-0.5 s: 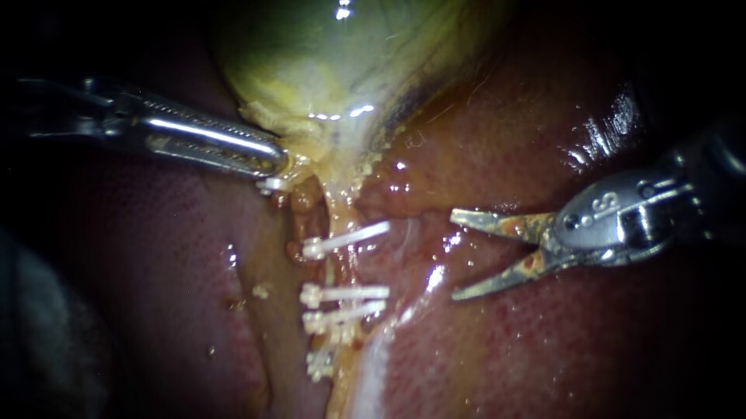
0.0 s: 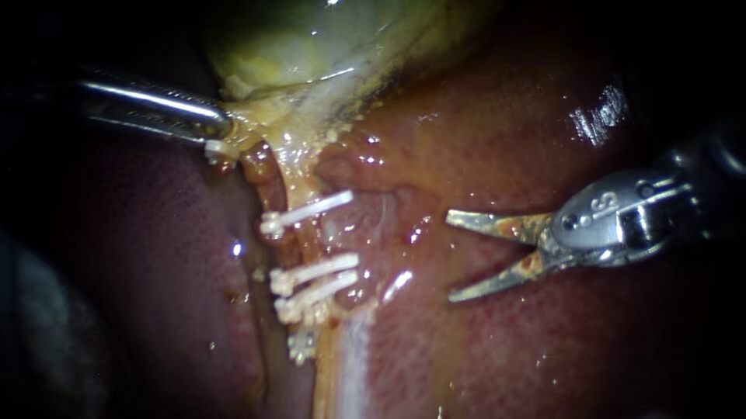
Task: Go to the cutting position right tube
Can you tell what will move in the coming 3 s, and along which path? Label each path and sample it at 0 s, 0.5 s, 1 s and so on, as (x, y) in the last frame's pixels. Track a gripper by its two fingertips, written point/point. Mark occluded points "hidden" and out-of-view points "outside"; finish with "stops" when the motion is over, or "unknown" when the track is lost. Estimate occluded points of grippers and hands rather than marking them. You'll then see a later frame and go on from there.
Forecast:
right gripper: (448, 216)/(449, 297) (411, 209)/(409, 280) (373, 205)/(364, 268) (325, 215)/(300, 274) (284, 223)/(264, 276) (243, 230)/(237, 286) (218, 234)/(221, 293)

